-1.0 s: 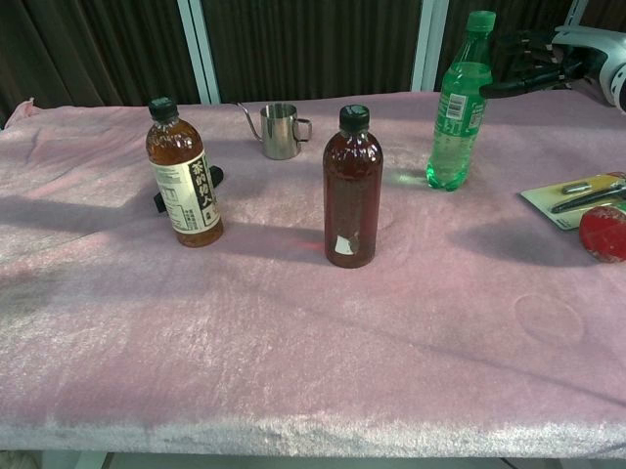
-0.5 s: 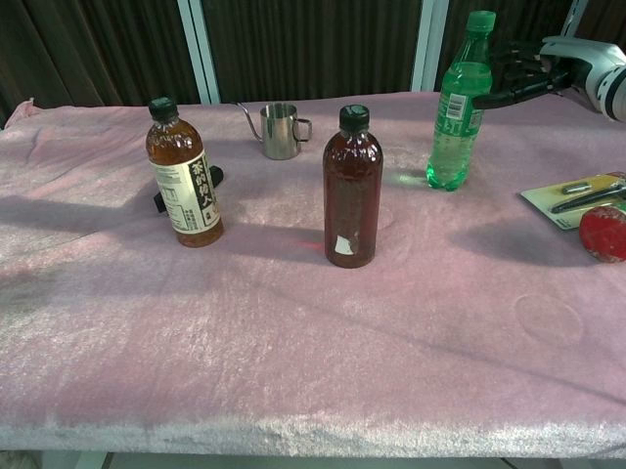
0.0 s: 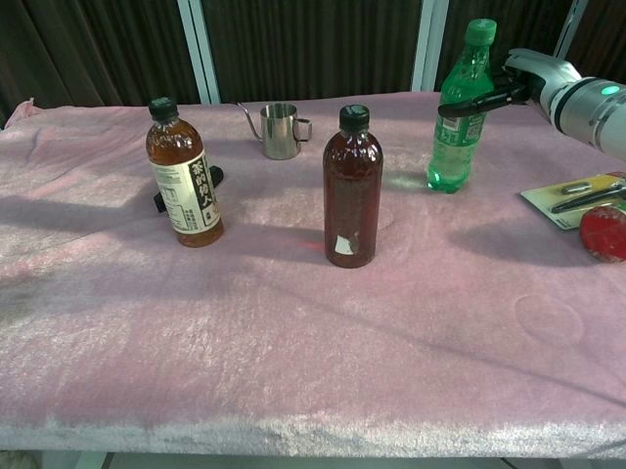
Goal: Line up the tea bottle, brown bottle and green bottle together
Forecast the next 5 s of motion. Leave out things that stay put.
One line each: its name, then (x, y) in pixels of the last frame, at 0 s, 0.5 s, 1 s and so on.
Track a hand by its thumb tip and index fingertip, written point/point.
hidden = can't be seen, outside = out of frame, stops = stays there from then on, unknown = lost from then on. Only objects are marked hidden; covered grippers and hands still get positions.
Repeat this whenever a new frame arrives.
green soda bottle: (461, 114) (457, 106) (454, 142) (422, 164) stops
tea bottle with cream label: (183, 176) (183, 176) (183, 176) (183, 176) (183, 176) (183, 176) (183, 176) (183, 176) (184, 176) (191, 175) (202, 168)
right robot hand: (440, 110)/(457, 80) (432, 81)/(451, 59) (422, 127)/(434, 97) (389, 154)/(398, 124) (391, 156)/(399, 126) (401, 157)/(399, 79) (448, 155)/(427, 48) outside outside outside outside
left robot hand: outside outside outside outside outside outside outside (86, 169)/(95, 98) (161, 178)/(166, 121) (190, 172)/(189, 133) (199, 165)/(195, 121)

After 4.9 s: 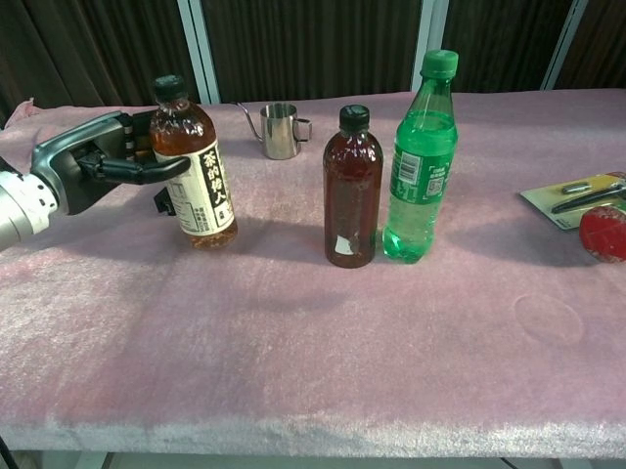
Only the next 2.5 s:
tea bottle with cream label: (192, 166) (243, 175) (277, 183) (279, 189) stops
left robot hand: (188, 162)/(184, 119) (245, 174)/(240, 128) (284, 184)/(278, 138) (288, 190)/(283, 136) (245, 192)/(247, 117) (185, 192)/(196, 105)

